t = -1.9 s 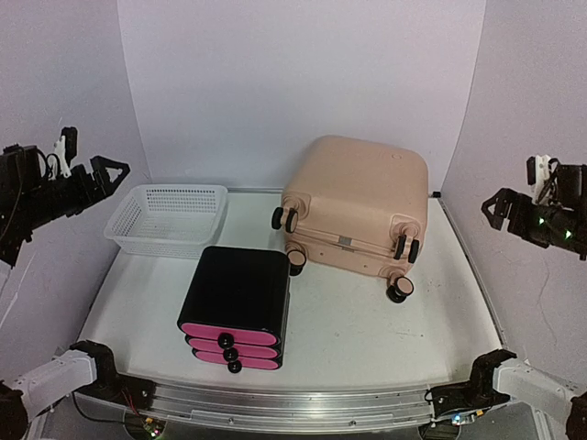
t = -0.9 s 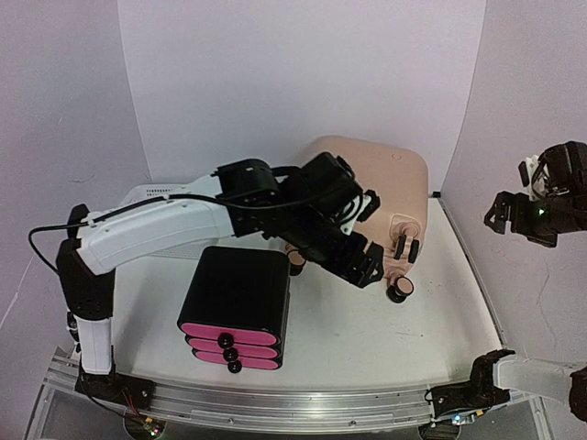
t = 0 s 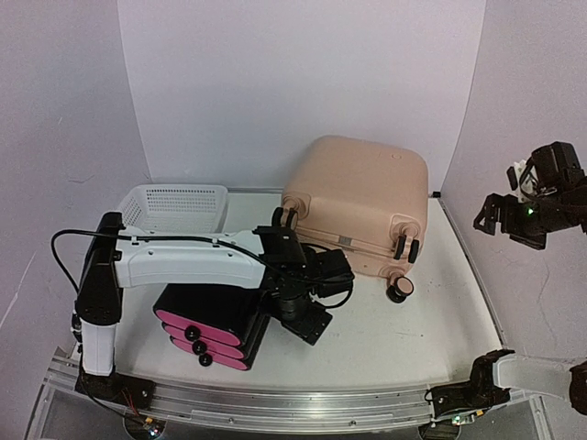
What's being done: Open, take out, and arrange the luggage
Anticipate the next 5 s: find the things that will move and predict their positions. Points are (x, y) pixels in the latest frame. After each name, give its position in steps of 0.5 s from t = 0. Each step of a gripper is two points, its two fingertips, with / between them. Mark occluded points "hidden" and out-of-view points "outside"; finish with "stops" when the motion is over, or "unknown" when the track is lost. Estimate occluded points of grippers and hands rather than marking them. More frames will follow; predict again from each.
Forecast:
black and pink drawer box: (218, 307) (170, 292) (168, 290) (164, 287) (128, 269) stops
beige wheeled suitcase: (355, 207) (355, 207) (355, 207) (355, 207) (355, 207) (355, 207) (354, 208) (351, 210) (346, 214) stops
robot's left gripper: (279, 314)/(312, 335) (202, 291)/(242, 304) (233, 271)/(274, 286) (229, 273)/(264, 286) (162, 263)/(199, 268) (187, 266)/(225, 273) (237, 274)/(275, 288) (240, 280)/(279, 294) (234, 274)/(274, 287) (241, 265)/(280, 274) (298, 260)/(335, 270)
robot's right gripper: (476, 223)/(511, 235) (472, 225)/(507, 237) (469, 224)/(503, 236) (471, 224)/(505, 236) (457, 232)/(490, 245) (435, 241)/(466, 256) (401, 254)/(427, 261) (386, 252)/(407, 253) (320, 274)/(350, 270) (405, 203)/(438, 213) (433, 167)/(454, 192)

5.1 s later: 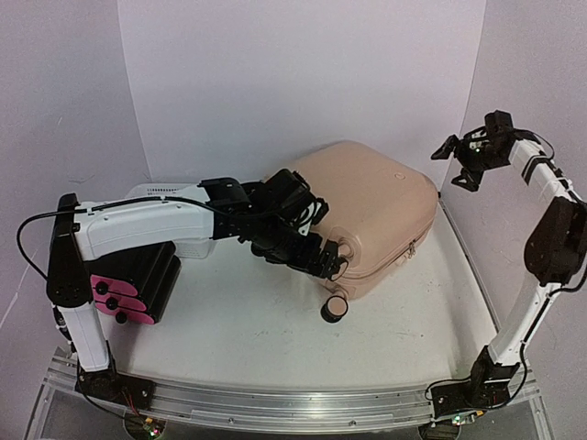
beige wheeled suitcase: (346, 214) (346, 214) (343, 218) (337, 212) (337, 212) (337, 212) (335, 216) (327, 237) stops
robot's left gripper: (300, 260)/(337, 270) (311, 265)/(342, 273) (266, 255)/(288, 261) (253, 240)/(271, 249) (229, 221)/(264, 225) (247, 202)/(280, 194) (268, 198)/(298, 190) (265, 195)/(296, 191) (257, 193)/(289, 195) (238, 251)/(270, 260) (270, 297)/(296, 315)
robot's right gripper: (432, 158)/(452, 182) (414, 166)/(428, 186) (416, 191)/(431, 205) (407, 277)/(431, 292) (425, 170)/(447, 192) (399, 168)/(413, 190) (393, 178)/(407, 196) (393, 222)/(412, 243) (394, 245)/(417, 262) (394, 270)/(420, 281) (379, 279)/(409, 283)

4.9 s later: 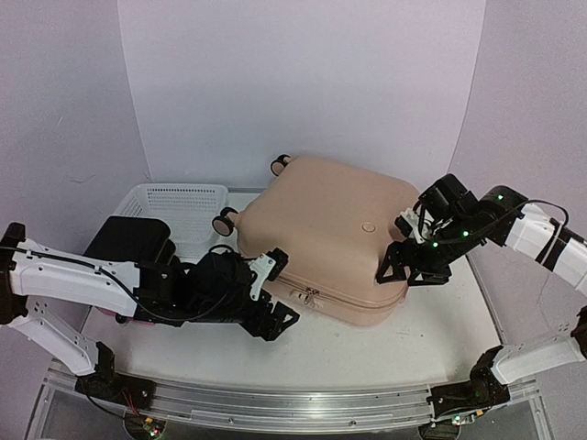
beige wheeled suitcase: (327, 239) (327, 239) (327, 239) (328, 238) (332, 233) (339, 226) (341, 224) (341, 224) (341, 223) (341, 221) (340, 218)
robot's left gripper: (270, 297)/(296, 315) (287, 299)/(303, 310) (296, 295)/(317, 310) (223, 223)/(253, 228) (241, 210)/(267, 213) (255, 227)/(275, 225) (257, 231)/(273, 229) stops
robot's right gripper: (379, 279)/(409, 283) (380, 278)/(411, 281) (367, 310)/(395, 303) (316, 320)/(342, 307) (353, 285)/(385, 279) (371, 297)/(390, 292) (359, 294)/(371, 289) (356, 278)/(361, 276) (354, 275)/(362, 273) (355, 272)/(365, 269) (362, 272)/(362, 272)

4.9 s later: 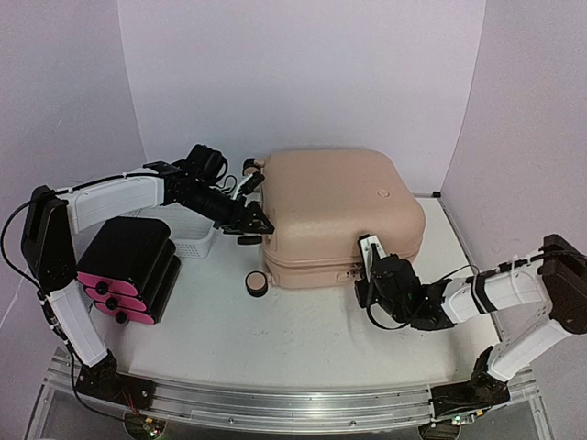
robot's left gripper: (260, 233)/(273, 232) (260, 234)/(273, 233) (260, 235)/(273, 234) (259, 235)/(273, 233) (259, 235)/(272, 233) (259, 235)/(272, 233) (258, 235)/(272, 233) (256, 235)/(270, 233) (256, 235)/(270, 233) (241, 231)/(262, 235) (246, 223)/(272, 227)
robot's right gripper: (362, 271)/(363, 271) (364, 275)/(364, 275) (319, 280)/(319, 280) (349, 284)/(365, 278) (363, 278)/(381, 275) (355, 267)/(370, 264) (365, 264)/(369, 263) (387, 261)/(387, 261) (418, 257)/(418, 257) (420, 261)/(420, 261) (416, 286)/(416, 286)

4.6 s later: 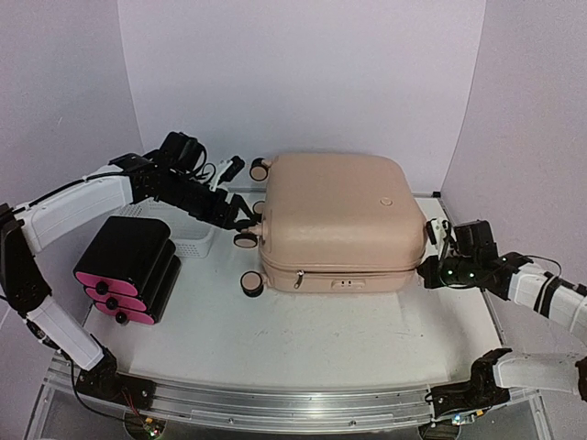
beige wheeled suitcase: (340, 223) (338, 228) (335, 233) (334, 236) (334, 235) (331, 235) (330, 234) (325, 234) stops
robot's left gripper: (233, 218)/(256, 223) (241, 238)/(272, 236) (211, 239)/(234, 206) (237, 245)/(250, 219) (240, 241)/(250, 222) (236, 233)/(247, 216) (235, 226)/(246, 210) (229, 223)/(241, 207) stops
robot's right gripper: (420, 268)/(420, 268) (409, 293)/(409, 293) (402, 299)/(402, 299) (405, 297)/(405, 297) (412, 293)/(412, 293) (442, 286)/(445, 285) (391, 301)/(406, 302) (385, 304)/(395, 303) (378, 307)/(392, 302) (370, 308)/(380, 302) (367, 309)/(374, 307)

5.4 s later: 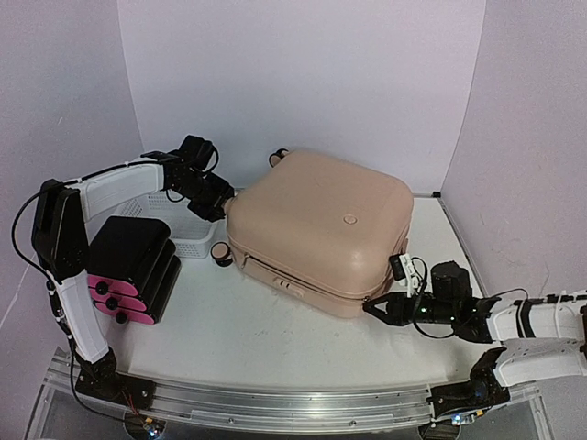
beige wheeled suitcase: (318, 233) (318, 233) (324, 232) (329, 232) (330, 231) (330, 235) (334, 249) (335, 251) (335, 250) (337, 245) (338, 243)
robot's left gripper: (225, 218)/(235, 202) (225, 218)/(235, 202) (232, 225)/(243, 209) (235, 226)/(245, 210) (237, 227)/(247, 210) (236, 225)/(247, 209) (234, 225)/(248, 212) (234, 225)/(248, 212) (234, 225)/(249, 213) (238, 218)/(253, 206) (239, 218)/(253, 205)
robot's right gripper: (363, 306)/(367, 305) (363, 304)/(364, 304) (394, 301)/(395, 301) (417, 287)/(418, 287) (423, 261)/(423, 261) (422, 231)/(422, 231) (432, 267)/(432, 267) (444, 259)/(444, 259) (432, 234)/(432, 234) (418, 215)/(420, 213) (461, 188)/(490, 190)

